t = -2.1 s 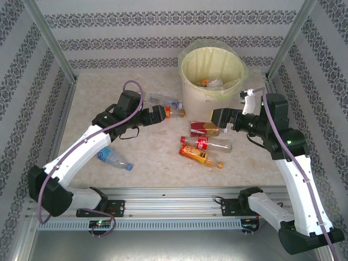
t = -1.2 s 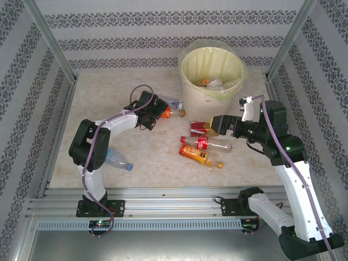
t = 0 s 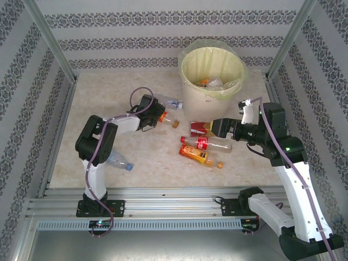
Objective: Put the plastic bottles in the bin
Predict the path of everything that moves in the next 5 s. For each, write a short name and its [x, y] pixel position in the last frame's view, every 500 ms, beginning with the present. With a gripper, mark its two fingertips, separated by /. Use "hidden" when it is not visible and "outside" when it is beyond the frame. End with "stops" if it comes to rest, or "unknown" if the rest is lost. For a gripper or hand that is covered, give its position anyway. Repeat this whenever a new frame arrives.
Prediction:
small clear bottle with orange label: [165, 117] [166, 116] [171, 122] [173, 124] [173, 124] [189, 104] [210, 79] [213, 68] [204, 67] [204, 78] [205, 79]
robot's left gripper: [157, 116]/[162, 108] [161, 103]/[167, 96] [167, 117]/[172, 111] [170, 120]/[175, 113] [170, 120]/[175, 112] [169, 110]/[177, 100] [155, 108]/[166, 108] [149, 111]/[162, 113] [148, 111]/[162, 113] [146, 113]/[160, 116] [142, 115]/[158, 117]
robot's right gripper: [211, 124]/[226, 126] [197, 130]/[211, 130] [174, 132]/[188, 131] [168, 128]/[180, 127] [170, 126]/[178, 125] [183, 119]/[191, 119] [211, 85]/[221, 85] [210, 60]/[220, 61] [199, 66]/[211, 68] [200, 62]/[216, 66] [209, 84]/[226, 85]

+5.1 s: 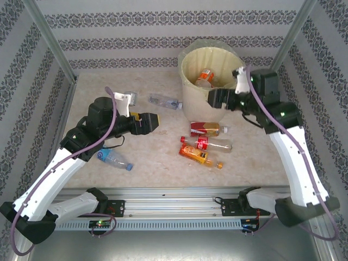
orange juice bottle: [200, 156] [200, 156] [200, 156] [199, 157] [196, 159] [191, 155] [187, 133] [199, 83] [208, 54] [209, 50] [207, 56]
robot's left gripper: [142, 115]/[159, 117] [143, 117]/[160, 118] [145, 120]/[161, 121] [145, 120]/[161, 122] [145, 122]/[161, 124] [145, 123]/[161, 125] [145, 123]/[161, 125] [145, 124]/[161, 125] [147, 120]/[161, 123] [145, 107]/[160, 111] [143, 101]/[158, 105]
robot's right gripper: [209, 95]/[227, 96] [209, 130]/[225, 133] [198, 150]/[215, 150] [192, 157]/[209, 153] [190, 163]/[205, 158] [187, 162]/[198, 158] [180, 138]/[190, 135] [193, 84]/[205, 83] [203, 51]/[214, 54] [203, 51]/[213, 57] [199, 53]/[215, 62]

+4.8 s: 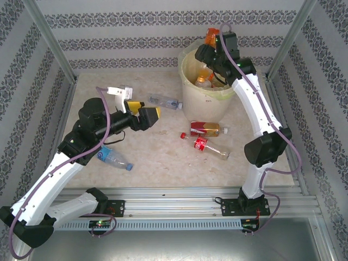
orange juice bottle: [208, 53] [205, 61] [202, 69] stops
robot's left gripper: [144, 103]/[159, 107] [142, 100]/[157, 103] [140, 103]/[158, 102] [138, 111]/[154, 105] [140, 117]/[153, 108] [141, 119]/[154, 106] [148, 114]/[158, 100] [155, 110]/[161, 95] [158, 105]/[162, 92] [159, 104]/[162, 92] [159, 103]/[161, 94]
robot's right gripper: [200, 52]/[213, 61] [206, 56]/[221, 66] [207, 66]/[223, 72] [197, 97]/[214, 94] [198, 107]/[216, 105] [200, 110]/[217, 108] [200, 120]/[217, 118] [200, 123]/[217, 121] [200, 123]/[217, 121] stops

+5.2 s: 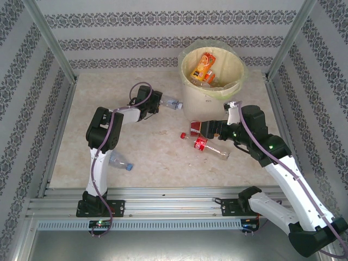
clear water bottle with white cap: [165, 101] [160, 107] [159, 117] [162, 137] [173, 139] [177, 138] [180, 137] [181, 137] [182, 136] [183, 133] [189, 119]
robot's left gripper: [159, 103]/[161, 94] [153, 108]/[155, 99] [152, 116]/[155, 108] [155, 132]/[161, 126] [167, 132]/[173, 127] [172, 132]/[177, 127] [175, 131]/[180, 126] [176, 130]/[181, 126] [175, 131]/[181, 125] [173, 126]/[181, 120] [166, 109]/[174, 110]
robot's right gripper: [201, 125]/[217, 124] [200, 127]/[216, 126] [199, 128]/[215, 127] [192, 134]/[207, 134] [179, 141]/[193, 143] [177, 141]/[190, 142] [176, 144]/[188, 144] [177, 144]/[187, 144] [178, 144]/[185, 145] [179, 143]/[186, 143] [182, 130]/[189, 131]

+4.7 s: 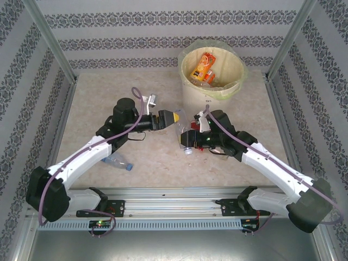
clear water bottle with white cap: [183, 131] [192, 111] [218, 79] [229, 59] [225, 60] [224, 66] [223, 69] [221, 70] [220, 73] stops
robot's left gripper: [171, 120]/[179, 117] [164, 109]/[173, 110] [163, 111]/[172, 113] [162, 109]/[171, 111] [163, 111]/[173, 114] [166, 113]/[177, 118] [167, 114]/[179, 119] [167, 114]/[179, 119] [167, 114]/[179, 119] [167, 114]/[179, 119] [163, 118]/[177, 124]
robot's right gripper: [180, 139]/[187, 140] [188, 120]/[195, 121] [211, 90]/[219, 92] [222, 68]/[231, 71] [218, 68]/[227, 71] [219, 72]/[228, 75] [217, 75]/[227, 78] [217, 76]/[229, 78] [214, 74]/[229, 77] [213, 67]/[231, 67] [215, 99]/[233, 96]

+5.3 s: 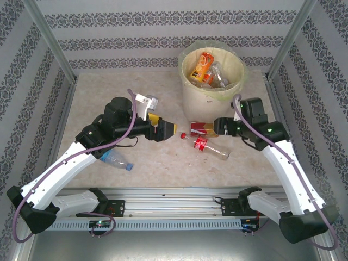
cola bottle with red cap: [207, 146] [207, 146] [203, 147] [199, 148] [197, 150] [195, 151] [194, 153] [195, 142] [200, 112] [205, 82] [208, 64]
robot's left gripper: [163, 119]/[176, 125] [165, 123]/[178, 128] [166, 124]/[180, 129] [166, 124]/[180, 129] [161, 124]/[175, 130] [155, 127]/[170, 134] [149, 129]/[165, 136] [149, 129]/[165, 136] [154, 124]/[169, 130] [161, 118]/[174, 124] [160, 115]/[173, 121]
robot's right gripper: [216, 125]/[233, 126] [208, 140]/[224, 143] [200, 148]/[217, 146] [188, 152]/[202, 148] [187, 148]/[201, 143] [184, 151]/[197, 144] [184, 155]/[196, 148] [184, 154]/[193, 149] [178, 133]/[188, 129] [192, 86]/[202, 86] [204, 48]/[212, 53]

